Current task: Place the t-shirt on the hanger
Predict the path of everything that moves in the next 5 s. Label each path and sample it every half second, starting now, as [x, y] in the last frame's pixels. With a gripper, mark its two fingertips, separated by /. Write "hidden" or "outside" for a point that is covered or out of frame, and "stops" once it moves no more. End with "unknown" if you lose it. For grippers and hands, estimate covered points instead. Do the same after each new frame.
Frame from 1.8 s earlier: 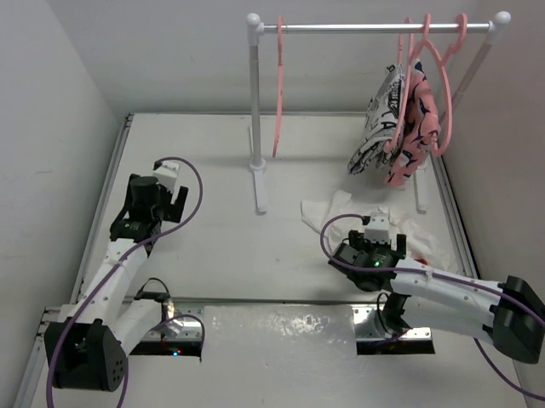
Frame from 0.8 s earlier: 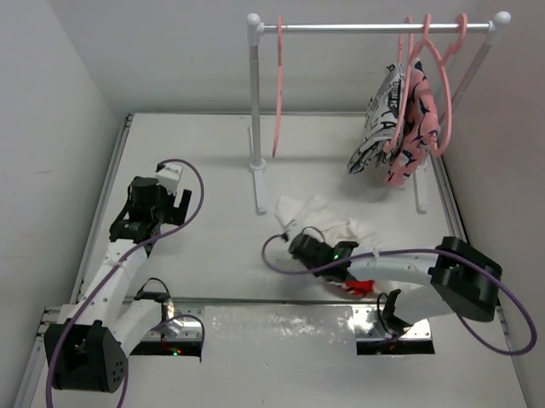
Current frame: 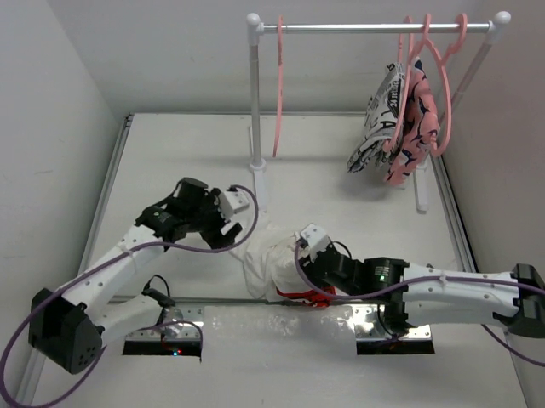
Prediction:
white t-shirt with red print: [294, 263] [300, 266] [306, 267] [284, 257] [266, 250] [266, 252] [266, 252] [263, 239] [260, 225] [261, 241] [262, 253]
robot's left gripper: [222, 218]/[234, 242] [264, 254]/[267, 285] [253, 244]/[254, 246] [213, 171]/[214, 173] [171, 219]/[178, 245] [217, 214]/[220, 223] [250, 245]/[253, 271] [255, 264]/[256, 266] [246, 182]/[247, 184] [210, 226]/[211, 231] [201, 242]/[201, 265]
robot's right gripper: [305, 271]/[317, 259] [319, 269]/[335, 261] [334, 254]/[334, 254] [337, 211]/[338, 211] [343, 261]/[366, 253] [324, 251]/[327, 250] [300, 265]/[320, 257] [320, 272]/[324, 271] [318, 221]/[319, 221] [330, 251]/[333, 249] [318, 265]/[338, 258]

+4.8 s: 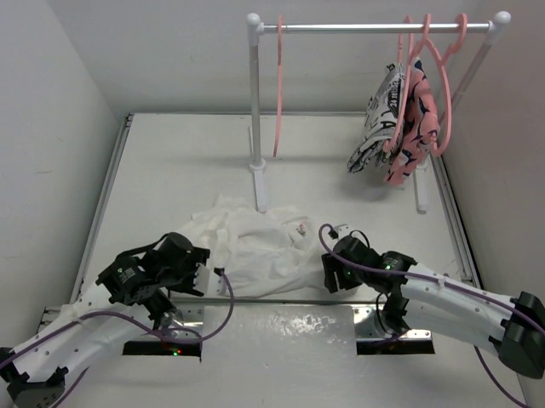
white t-shirt with red print: [262, 253] [262, 253] [262, 253] [265, 250] [282, 228] [345, 207] [330, 223] [302, 244] [293, 253] [291, 256] [290, 260]
robot's left gripper: [194, 254]/[191, 275] [212, 235]/[214, 260] [229, 233]/[233, 260] [240, 268]/[240, 270] [263, 207]/[264, 209] [285, 186]/[286, 189] [249, 220]/[249, 222] [231, 218]/[232, 239] [222, 205]/[227, 227] [179, 181]/[200, 198] [198, 186]/[212, 200]
robot's right gripper: [326, 284]/[344, 277] [332, 265]/[358, 261] [347, 269]/[372, 275] [337, 266]/[338, 266] [370, 196]/[371, 197] [434, 134]/[435, 134] [343, 157]/[344, 157] [328, 186]/[329, 186] [289, 240]/[289, 239] [229, 267]/[230, 261] [261, 270]/[272, 249]

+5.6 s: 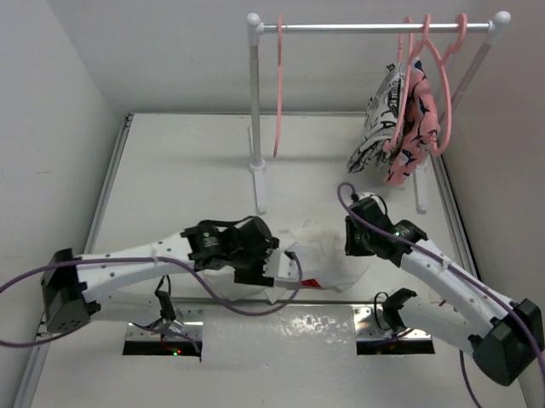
white t-shirt with red print: [288, 263] [287, 263] [285, 263] [271, 263] [258, 263] [266, 263] stops
pink plastic hanger: [278, 87] [278, 87] [278, 87] [278, 87] [278, 87] [278, 87] [278, 87] [279, 86] [284, 84] [293, 78] [302, 106]
robot's left gripper: [262, 255]/[258, 277] [295, 267]/[291, 287] [282, 257]/[282, 259] [226, 207]/[227, 209] [194, 246]/[195, 258] [211, 223]/[213, 246] [214, 226]/[217, 248] stops
robot's right gripper: [346, 248]/[354, 248] [343, 253]/[362, 256] [349, 256]/[350, 256] [331, 242]/[332, 242] [301, 273]/[319, 266] [301, 258]/[323, 246] [290, 183]/[318, 166] [265, 100]/[294, 93] [280, 104]/[285, 102] [294, 100]/[296, 100] [307, 111]/[308, 111]

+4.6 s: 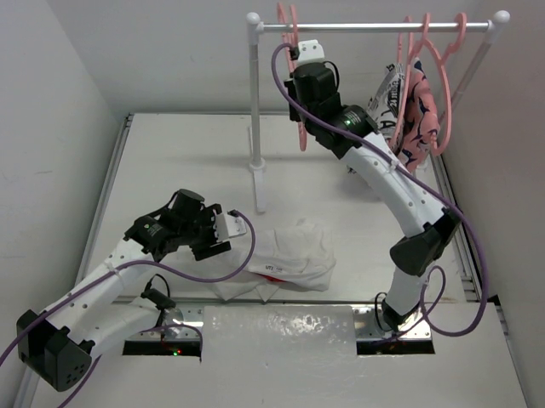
white t-shirt with red print: [266, 263] [266, 263] [266, 263] [266, 263] [265, 261] [263, 258] stops
pink plastic hanger: [294, 77] [302, 112] [311, 162] [324, 202] [334, 226] [332, 241] [329, 252] [323, 252] [318, 254] [307, 249] [297, 251]
robot's left gripper: [213, 226]/[218, 248] [216, 222]/[222, 251] [229, 218]/[231, 248] [262, 239]/[258, 267] [255, 251]/[255, 253] [255, 217]/[256, 219] [250, 207]/[251, 209] [259, 212]/[259, 213] [269, 214]/[270, 216] [277, 216]/[277, 218] [264, 215]/[265, 243]
robot's right gripper: [298, 99]/[300, 98] [308, 120]/[310, 119] [322, 181]/[323, 181] [343, 230]/[344, 229] [349, 244]/[350, 244] [348, 262]/[349, 261] [351, 270]/[352, 269] [341, 266]/[342, 265] [333, 271]/[334, 270] [318, 256]/[319, 255] [308, 267]/[309, 266]

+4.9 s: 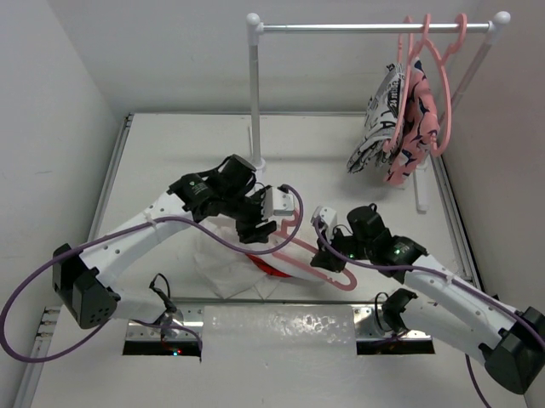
pink plastic hanger: [298, 250] [294, 252] [293, 254] [291, 256] [284, 243] [271, 213] [265, 205] [264, 204] [265, 214] [265, 222] [263, 222]
robot's left gripper: [269, 221]/[269, 241] [239, 197]/[238, 231] [250, 222]/[249, 228] [251, 239]/[250, 242] [254, 239]/[254, 242] [243, 220]/[244, 223] [243, 218]/[244, 221] [243, 219]/[245, 221] [242, 220]/[244, 222] [234, 228]/[235, 231] [228, 224]/[228, 227]
robot's right gripper: [311, 262]/[311, 261] [305, 265]/[305, 264] [305, 265]/[305, 264] [305, 265]/[305, 264] [300, 257]/[306, 246] [319, 202]/[346, 199] [300, 213]/[323, 217] [281, 224]/[299, 227] [306, 230]/[307, 231] [334, 215]/[335, 215] [335, 209]/[336, 209]

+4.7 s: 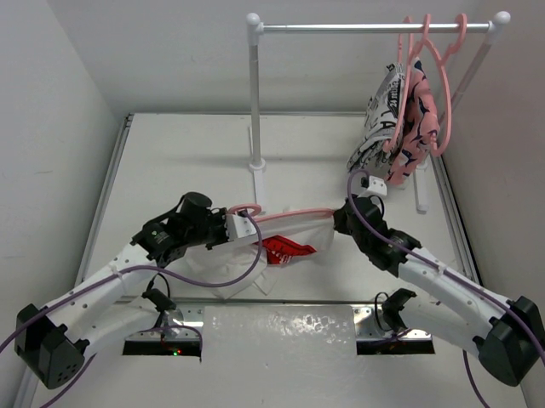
white t-shirt with red print: [254, 251] [254, 249] [253, 251] [254, 253] [255, 256] [261, 259] [271, 263] [282, 263] [290, 262] [294, 262] [297, 262]
pink plastic hanger: [264, 223] [262, 221] [265, 224] [269, 229] [274, 235] [281, 240] [292, 245] [302, 244] [309, 242] [312, 241] [316, 240]
robot's left gripper: [230, 226]/[231, 229] [227, 222]/[228, 225] [235, 229]/[235, 231] [243, 231]/[243, 234] [239, 235]/[239, 237] [240, 235]/[240, 238] [237, 225]/[236, 231] [224, 213]/[224, 226] [232, 224]/[232, 227] [216, 215]/[216, 217] [227, 198]/[231, 224]
robot's right gripper: [338, 212]/[338, 212] [325, 211]/[326, 211] [295, 226]/[311, 213] [281, 240]/[288, 216] [278, 238]/[279, 233] [279, 243]/[280, 241] [305, 249]/[305, 248] [321, 251]/[321, 249] [326, 250]/[326, 248] [337, 248]/[337, 247] [336, 248]/[336, 247]

